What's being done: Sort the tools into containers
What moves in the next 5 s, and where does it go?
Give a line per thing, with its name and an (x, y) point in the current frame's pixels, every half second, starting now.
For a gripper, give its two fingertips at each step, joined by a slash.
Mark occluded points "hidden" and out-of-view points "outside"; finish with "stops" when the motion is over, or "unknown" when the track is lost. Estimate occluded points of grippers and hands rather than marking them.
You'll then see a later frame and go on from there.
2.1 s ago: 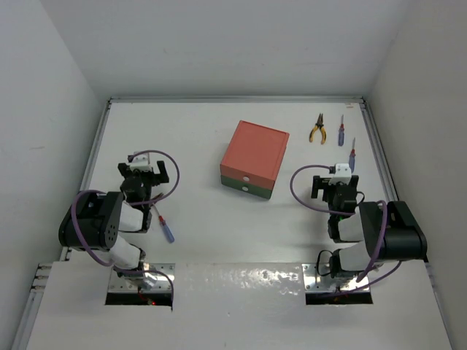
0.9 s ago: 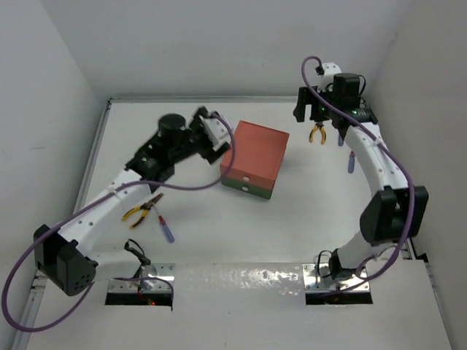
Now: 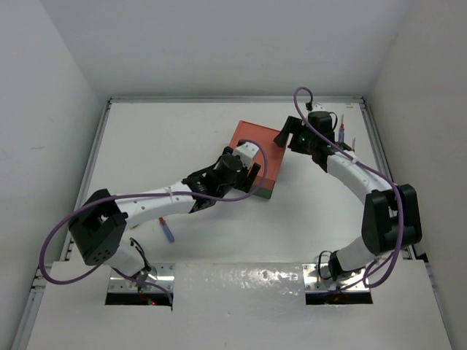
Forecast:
red and green drawer cabinet: (254, 159) (252, 163) (254, 164) (256, 163) (261, 165) (263, 168) (263, 168) (262, 167) (257, 161) (255, 157) (254, 156)
red drawer with white knob: (253, 157) (252, 161) (254, 163) (256, 162) (260, 163) (263, 166) (263, 167) (262, 165) (256, 159) (255, 155) (253, 154)
robot's left gripper: (237, 165)/(253, 176) (239, 173)/(256, 183) (225, 181)/(230, 184) (218, 177)/(223, 180) (223, 173)/(228, 177) (233, 184)/(243, 193) (220, 178)/(240, 195) (215, 172)/(234, 184) (213, 156)/(233, 170) (226, 166)/(241, 182) (234, 171)/(248, 186)
robot's right gripper: (276, 139)/(293, 143) (273, 143)/(284, 146) (280, 145)/(283, 146) (283, 147)/(285, 149) (285, 149)/(291, 153) (289, 149)/(292, 152) (282, 148)/(294, 157) (280, 149)/(291, 157) (276, 150)/(286, 158) stops

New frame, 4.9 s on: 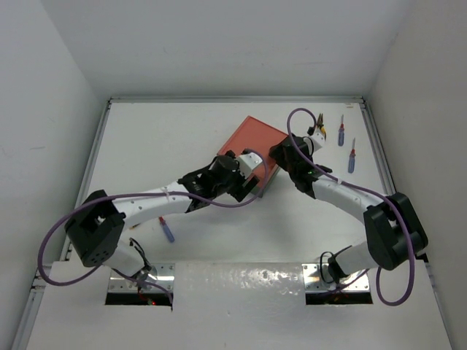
red drawer with white knob: (253, 155) (254, 154) (253, 153) (252, 152) (252, 152) (252, 152) (250, 153) (241, 163) (233, 173) stops
robot's left gripper: (234, 169)/(249, 186) (231, 164)/(245, 176) (238, 172)/(239, 174) (232, 171)/(239, 177) (234, 168)/(241, 173) (235, 169)/(240, 172) (234, 169)/(238, 172) (223, 183)/(227, 186) (214, 195)/(217, 198) (203, 183)/(223, 200) (190, 128)/(215, 146)
robot's right gripper: (273, 149)/(282, 157) (273, 149)/(282, 157) (273, 149)/(282, 156) (274, 148)/(280, 155) (273, 148)/(280, 154) (273, 148)/(280, 154) (274, 148)/(279, 153) (276, 148)/(279, 151) (275, 147)/(278, 150) (273, 145)/(276, 148) (270, 143)/(281, 150)

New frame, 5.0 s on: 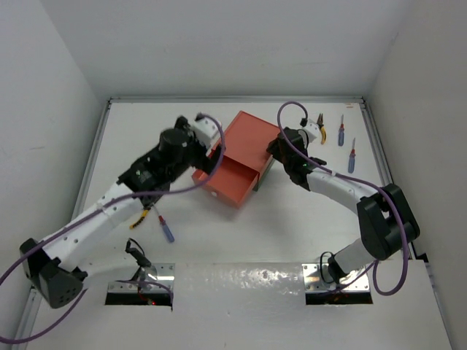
yellow and black pliers: (142, 209) (142, 209) (142, 209) (142, 209) (140, 206) (137, 197) (139, 196) (137, 188) (139, 192) (140, 193) (139, 188)
robot's left gripper: (192, 134)/(217, 152) (125, 140)/(140, 146) (122, 194)/(138, 203) (126, 207)/(137, 214) (129, 206)/(133, 208) (126, 202)/(129, 204) (129, 204)/(132, 205) (126, 188)/(128, 189) (130, 200)/(132, 201) (126, 193)/(134, 197) (133, 192)/(134, 193)
robot's right gripper: (272, 143)/(280, 149) (265, 144)/(282, 150) (258, 146)/(276, 149) (260, 148)/(279, 151) (271, 145)/(291, 149) (266, 139)/(286, 143) (262, 142)/(282, 146) (263, 143)/(281, 148) stops

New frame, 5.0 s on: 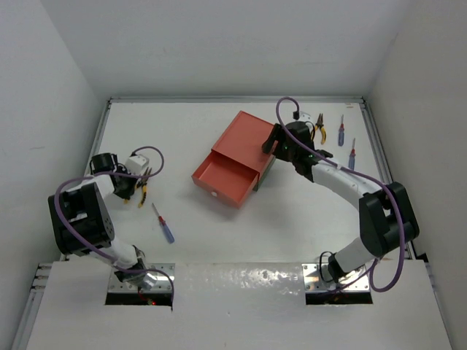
yellow and black pliers: (139, 187) (145, 190) (144, 176) (187, 164) (208, 170) (209, 176) (216, 172) (225, 167) (226, 169) stops
robot's left gripper: (133, 192)/(134, 192) (138, 194)/(140, 194) (137, 182)/(139, 182) (173, 141)/(175, 143) (199, 175)/(200, 177) (201, 172)/(202, 174) (207, 169)/(208, 171) (220, 163)/(221, 165) (222, 161)/(225, 166) (228, 149)/(231, 154) (224, 137)/(231, 145)

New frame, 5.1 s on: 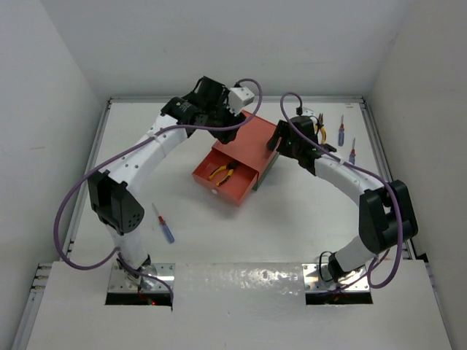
yellow and black pliers: (318, 129) (318, 129) (318, 129) (318, 129) (318, 129) (318, 129) (320, 131) (317, 139) (291, 151) (248, 173) (230, 173)
robot's left gripper: (225, 128)/(234, 138) (228, 116)/(240, 123) (234, 119)/(243, 126) (235, 119)/(244, 126) stops
robot's right gripper: (270, 143)/(286, 148) (270, 140)/(285, 145) (269, 138)/(280, 143) (298, 110)/(311, 113) (322, 124)/(335, 126) (324, 133)/(334, 135) (326, 137)/(327, 137) (331, 146)/(332, 146) (294, 156)/(294, 156) (251, 182)/(251, 182) (238, 172)/(239, 171)

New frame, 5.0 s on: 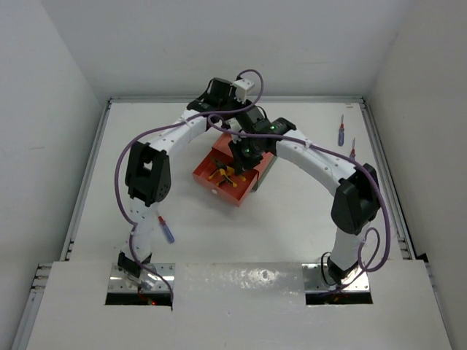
red and green drawer cabinet: (249, 150) (249, 150) (249, 150) (249, 150) (248, 150) (245, 148) (244, 147) stops
red drawer with white knob: (232, 171) (232, 171) (232, 171) (232, 171) (232, 171) (231, 171) (230, 171) (231, 169) (240, 149) (243, 140) (244, 142)
robot's left gripper: (237, 118)/(247, 124) (237, 118)/(247, 124) (238, 117)/(247, 124) (238, 118)/(247, 124) (238, 116)/(247, 123) (231, 115)/(241, 125) (204, 160)/(204, 165) (205, 191)/(204, 196) (218, 167)/(219, 175) (223, 156)/(227, 167) (205, 159)/(221, 170)
robot's right gripper: (238, 172)/(239, 171) (236, 173)/(244, 168) (231, 154)/(246, 147) (271, 130)/(291, 132) (272, 136)/(280, 139) (273, 134)/(276, 136) (272, 132)/(275, 135) (272, 132)/(275, 135) (271, 132)/(274, 135) (270, 132)/(273, 134) (270, 125)/(294, 130)

